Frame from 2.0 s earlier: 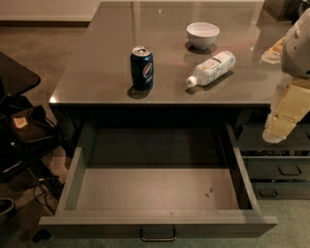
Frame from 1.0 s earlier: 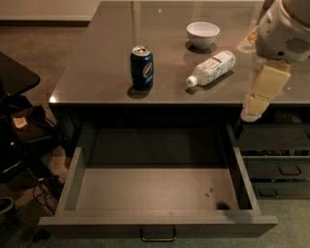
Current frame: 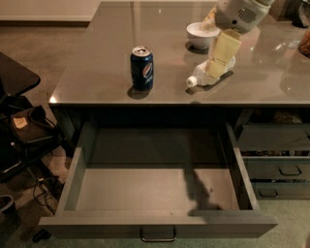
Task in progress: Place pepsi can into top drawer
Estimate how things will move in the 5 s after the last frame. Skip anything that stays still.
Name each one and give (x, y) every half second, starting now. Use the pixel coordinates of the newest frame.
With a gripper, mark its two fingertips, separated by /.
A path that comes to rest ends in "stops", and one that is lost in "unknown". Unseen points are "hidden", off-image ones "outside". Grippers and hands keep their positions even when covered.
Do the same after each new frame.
robot gripper: (207, 84)/(201, 29) (207, 79)/(203, 23) (221, 73)/(220, 15) (228, 72)/(232, 11) (235, 72)/(245, 7) (210, 81)/(219, 27) (182, 87)/(189, 42) (162, 82)/(167, 38) (153, 82)/(159, 40) (147, 86)/(153, 47) (137, 93)/(143, 56)

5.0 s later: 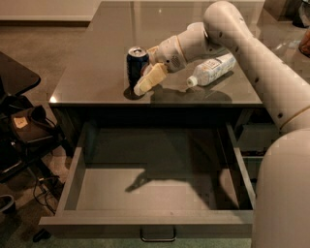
blue pepsi can: (139, 69) (136, 71) (135, 73) (137, 72) (143, 66) (141, 72) (140, 74) (138, 98) (143, 129) (150, 132) (156, 134)
robot gripper: (137, 93)/(143, 56) (132, 87)/(138, 60) (131, 84)/(137, 63) (133, 82)/(139, 61) (137, 77)/(146, 55) (131, 85)/(144, 59) (128, 87)/(143, 61) (126, 110)/(141, 87) (131, 140)/(146, 121) (138, 141)/(152, 123) (145, 143)/(157, 124)

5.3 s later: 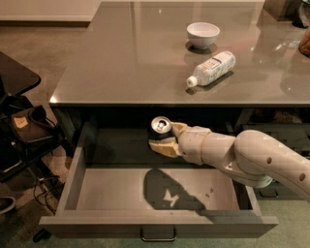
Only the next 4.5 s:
blue pepsi can: (160, 135) (160, 139) (159, 143) (169, 152) (172, 155) (169, 159) (169, 160) (169, 160) (169, 164) (168, 169)
robot gripper: (150, 144)/(160, 125) (149, 148)/(159, 129) (149, 153)/(158, 134) (160, 161)/(169, 142) (163, 163)/(172, 145) (160, 167)/(169, 150) (160, 169)/(169, 152) (160, 169)/(170, 152) (158, 176)/(178, 148) (155, 184)/(187, 144)

